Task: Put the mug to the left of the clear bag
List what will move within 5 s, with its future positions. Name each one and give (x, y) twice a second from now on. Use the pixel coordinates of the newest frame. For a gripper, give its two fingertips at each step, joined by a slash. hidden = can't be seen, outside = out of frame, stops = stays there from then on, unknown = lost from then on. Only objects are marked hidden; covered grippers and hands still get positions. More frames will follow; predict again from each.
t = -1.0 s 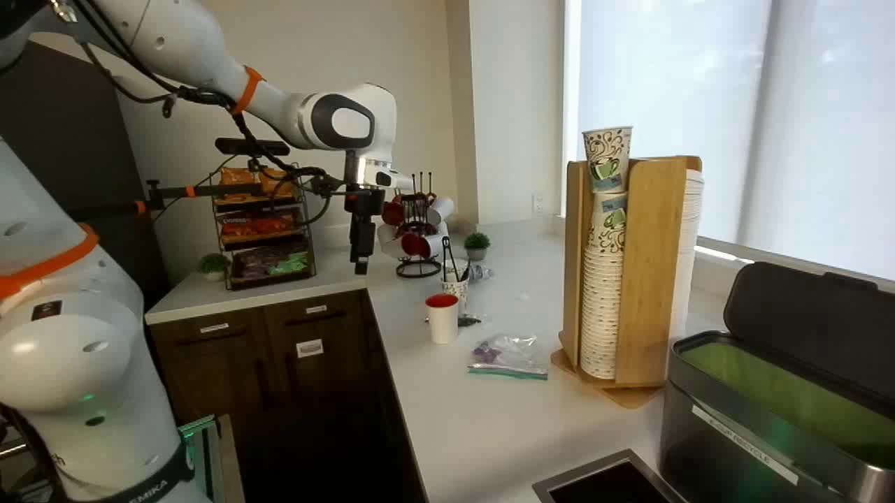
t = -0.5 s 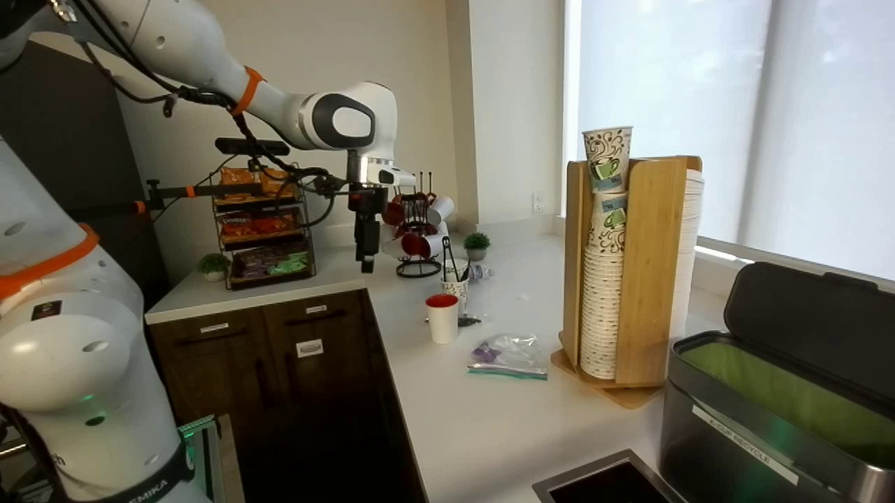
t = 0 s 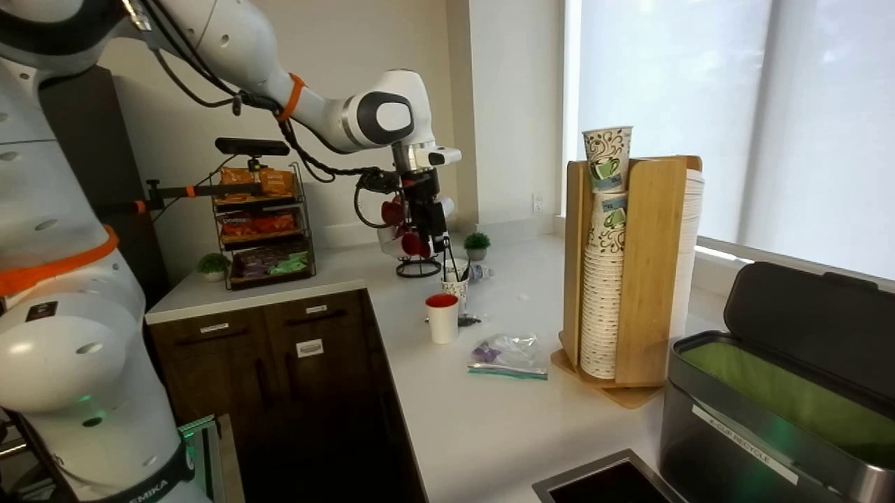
white mug with red interior: (442, 319) (442, 319) (442, 319) (442, 319) (442, 319) (442, 319) (442, 319) (443, 319) (447, 320) (466, 325) (475, 326)
clear zip bag: (508, 356) (508, 356) (508, 356) (508, 356) (508, 356) (508, 356) (508, 356) (508, 356) (508, 356) (517, 359) (527, 362)
gripper: (439, 252)/(426, 244) (453, 257)/(439, 248) (467, 270)/(449, 260) (472, 277)/(453, 267) (475, 301)/(450, 293) (475, 300)/(446, 296) (478, 302)/(449, 298) (472, 311)/(455, 308) (461, 310)/(458, 309) (482, 314)/(479, 313) (496, 312)/(492, 312)

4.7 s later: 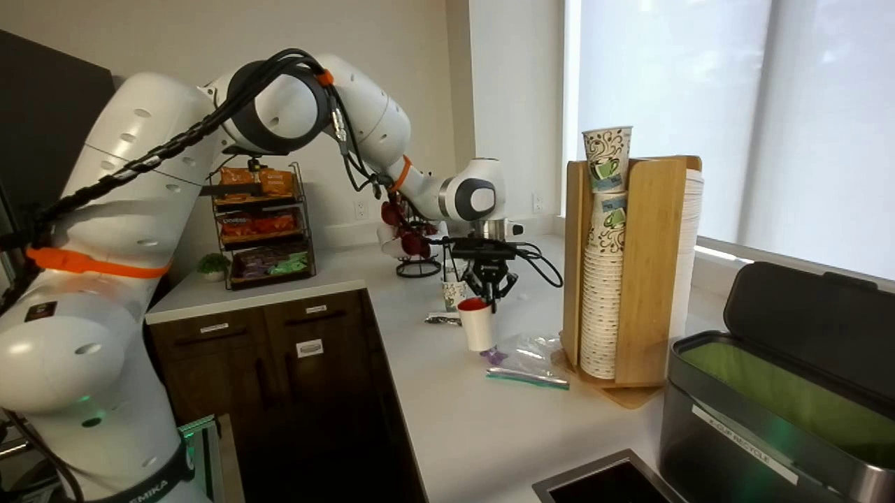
white mug with red interior: (477, 326) (474, 327) (479, 317) (485, 307) (489, 301) (484, 310) (476, 317) stops
gripper: (494, 312)/(490, 312) (493, 312)/(489, 313) (491, 310)/(488, 310) (510, 289)/(506, 290) (507, 288)/(504, 288) (502, 298)/(499, 298) (493, 305)/(490, 305) stops

